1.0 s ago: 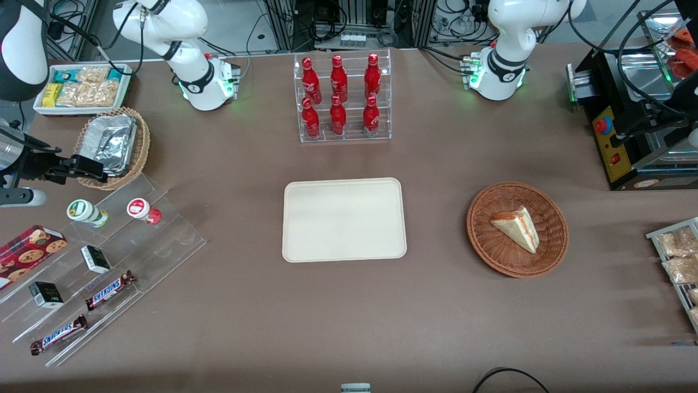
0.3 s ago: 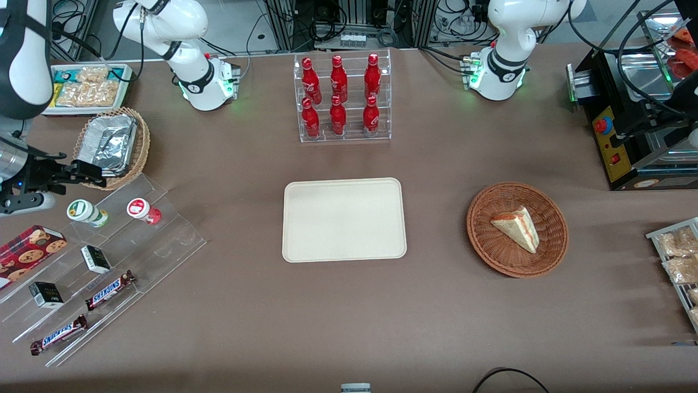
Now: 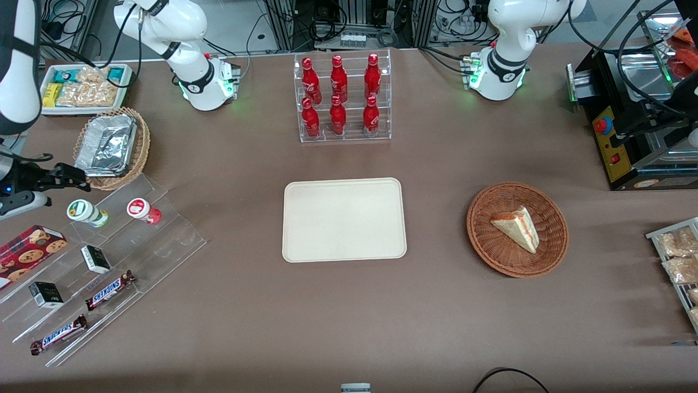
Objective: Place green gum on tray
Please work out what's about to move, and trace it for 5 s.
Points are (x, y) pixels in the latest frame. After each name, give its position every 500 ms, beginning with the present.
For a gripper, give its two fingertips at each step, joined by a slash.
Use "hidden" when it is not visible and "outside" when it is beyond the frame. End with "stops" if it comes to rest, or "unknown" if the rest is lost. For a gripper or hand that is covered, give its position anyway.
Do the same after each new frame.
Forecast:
green and white gum bottle: (87, 213) (87, 213) (87, 213) (87, 213) (87, 212) (91, 211) (141, 217) (220, 218) (279, 219) hidden hidden
gripper: (53, 202)/(89, 189) (50, 215)/(82, 194) (58, 220)/(88, 198) (66, 221)/(94, 200) (76, 217)/(93, 205) (76, 215)/(94, 202) (128, 219)/(147, 209) (209, 214)/(228, 208) (274, 220)/(293, 217) (323, 213)/(341, 213) (328, 216)/(346, 216)

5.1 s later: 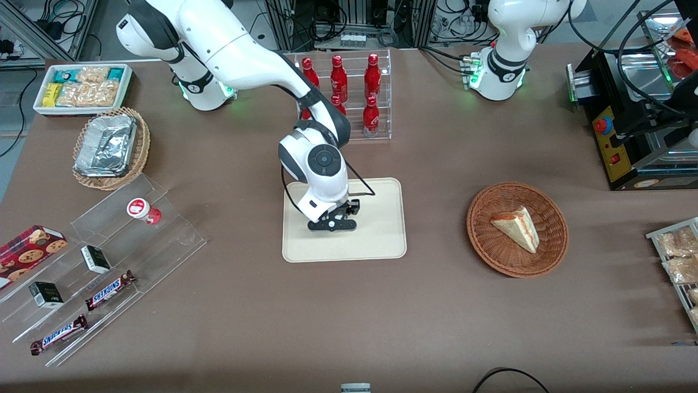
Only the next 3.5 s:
gripper: (328, 217)/(345, 216) (326, 219)/(348, 218) (322, 221)/(351, 220) (317, 216)/(347, 214) (302, 206)/(335, 202) (267, 214)/(301, 208) (194, 225)/(231, 218) (124, 218)/(162, 214)

